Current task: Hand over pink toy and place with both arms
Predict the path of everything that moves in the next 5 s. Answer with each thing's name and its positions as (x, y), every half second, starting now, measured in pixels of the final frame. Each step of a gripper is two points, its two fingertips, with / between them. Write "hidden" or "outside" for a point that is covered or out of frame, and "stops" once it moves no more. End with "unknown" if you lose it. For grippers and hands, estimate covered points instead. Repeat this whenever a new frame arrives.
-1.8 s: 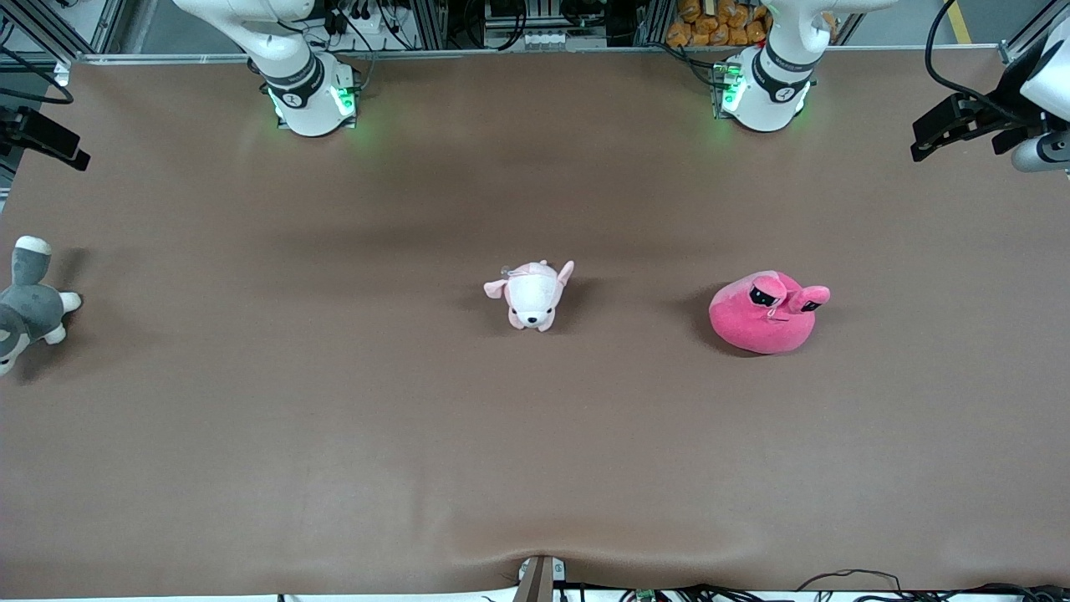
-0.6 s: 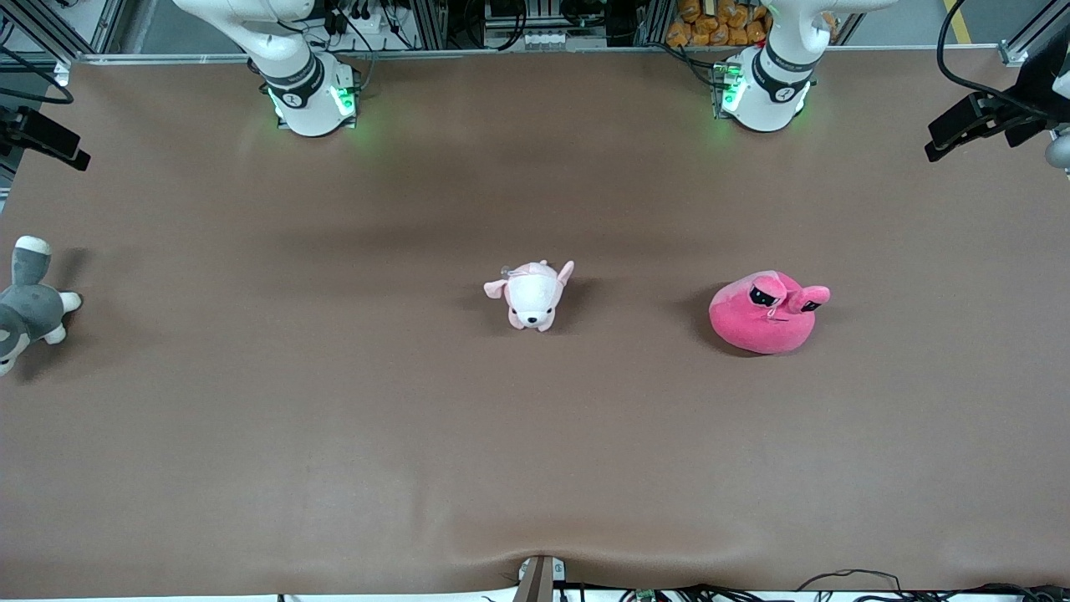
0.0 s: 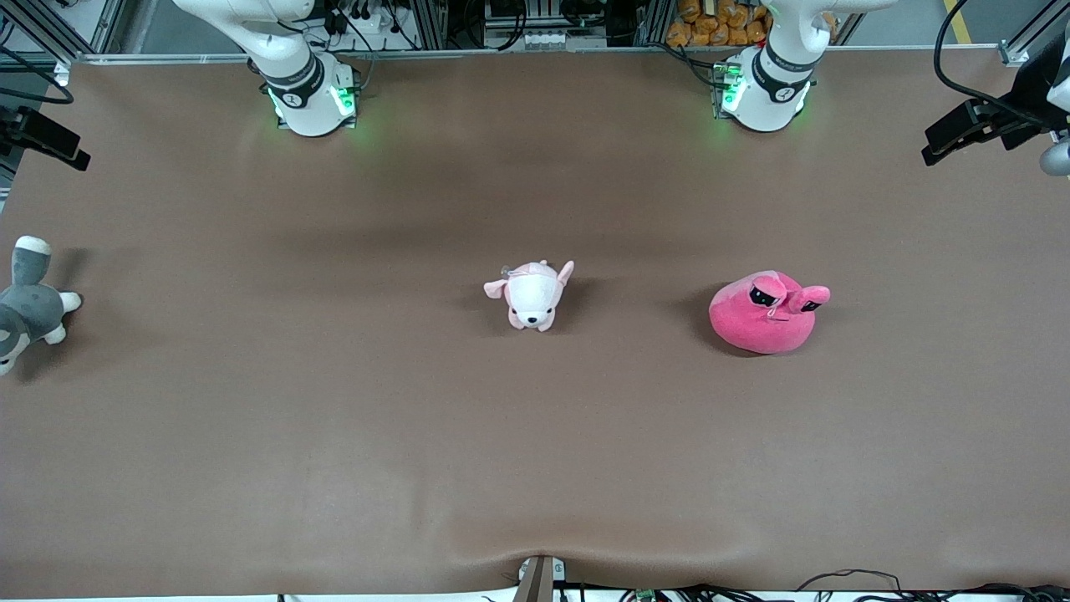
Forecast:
robot's left gripper: (932, 163)/(1006, 146) (936, 164)/(1010, 146) (931, 182)/(1003, 164) (927, 189)/(997, 168) (917, 202)/(983, 177) (909, 213)/(969, 181) (908, 224)/(953, 178) (892, 242)/(916, 184) (896, 259)/(903, 198) (879, 283)/(880, 223) (857, 299)/(856, 242)

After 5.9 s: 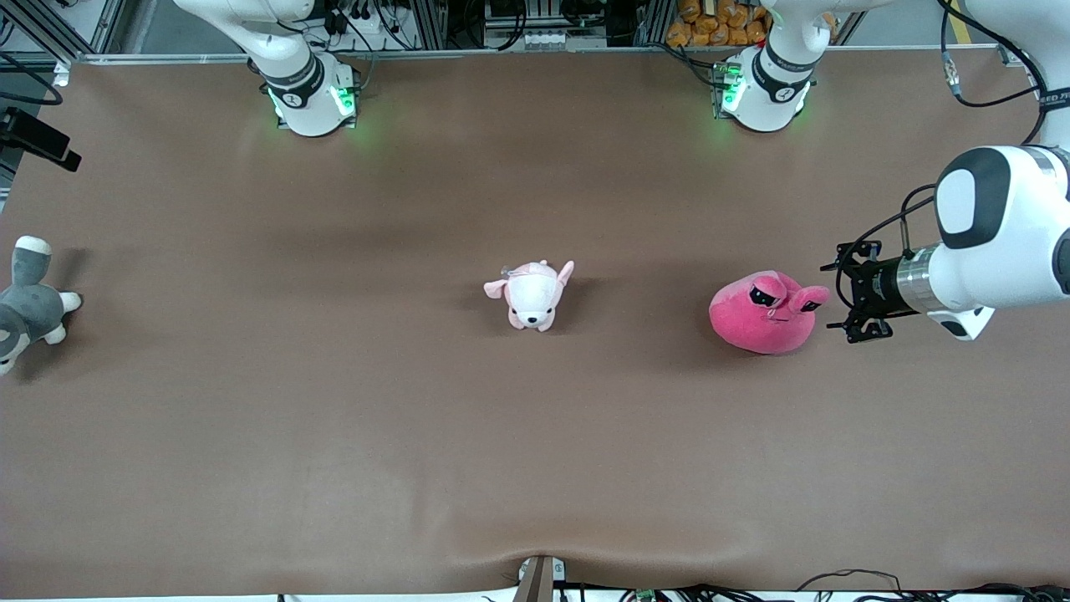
bright pink plush toy: (766, 313) (766, 313) (766, 313) (766, 313) (766, 313) (765, 313) (764, 313) (768, 313) (773, 313) (725, 298) (632, 290)
robot's left gripper: (833, 321)/(827, 268) (833, 310)/(824, 258) (829, 310)/(818, 261) (824, 310)/(814, 263) (815, 310)/(807, 276) (809, 304)/(804, 285) (806, 300)/(804, 293) (810, 304)/(808, 297) (818, 298)/(817, 291) (781, 279)/(779, 271) (674, 269)/(672, 260)
robot's right gripper: (2, 149)/(74, 164) outside/(64, 171) outside/(65, 172) outside/(65, 173) outside/(65, 173) outside/(67, 175) outside/(65, 178) outside/(62, 184) outside/(47, 196) (1, 195)/(61, 218) (147, 187)/(180, 232)

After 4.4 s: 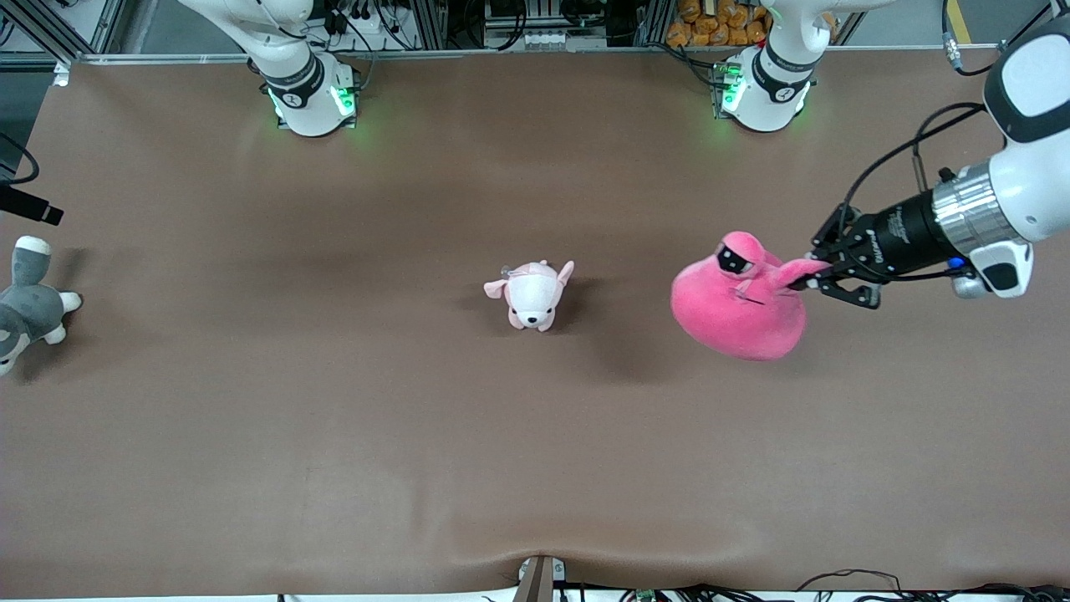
bright pink plush toy: (741, 299) (650, 293) (565, 279) (535, 273) (505, 267) (495, 268) (470, 284) (361, 315) (248, 310) (228, 300) (240, 307)
robot's left gripper: (793, 282)/(792, 274) (694, 272)/(692, 263) (591, 246)/(588, 237) (519, 237)/(516, 229) (504, 226)/(500, 218) (498, 223)/(495, 215) (500, 231)/(492, 211) (561, 248)/(535, 186) (681, 277)/(676, 214) (742, 281)/(774, 233) (775, 258)/(835, 229)
robot's right gripper: outside/(56, 217) (120, 190)/(157, 232) (264, 180)/(277, 240) (377, 205)/(361, 272) (455, 220)/(434, 284) (470, 238)/(462, 266) (452, 253)/(450, 262) (319, 313)/(315, 322) (195, 309)/(194, 317) (185, 292)/(186, 299) (192, 293)/(194, 308)

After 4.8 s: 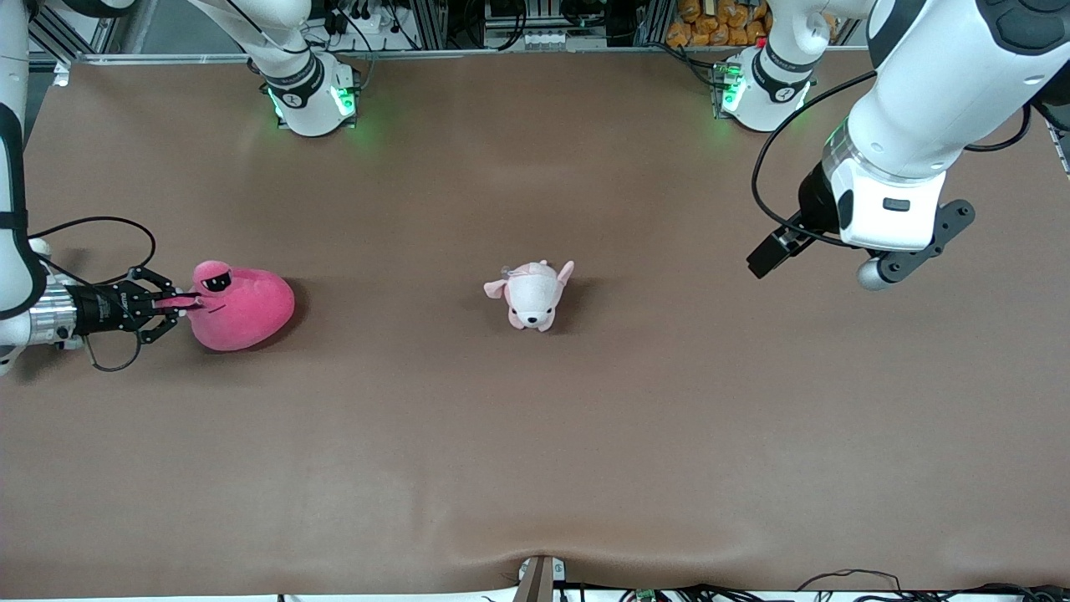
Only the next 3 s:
robot's left gripper: (762, 273)/(811, 235) (788, 234)/(855, 211) (936, 200)/(1013, 182) (952, 176)/(1029, 159) (948, 167)/(1025, 151) (931, 193)/(1004, 179) (910, 183)/(984, 173)
robot's right gripper: (196, 296)/(197, 304) (166, 290)/(171, 327) (136, 286)/(145, 344) (101, 247)/(160, 280) outside/(52, 206) (1, 189)/(79, 190) (22, 179)/(104, 178)

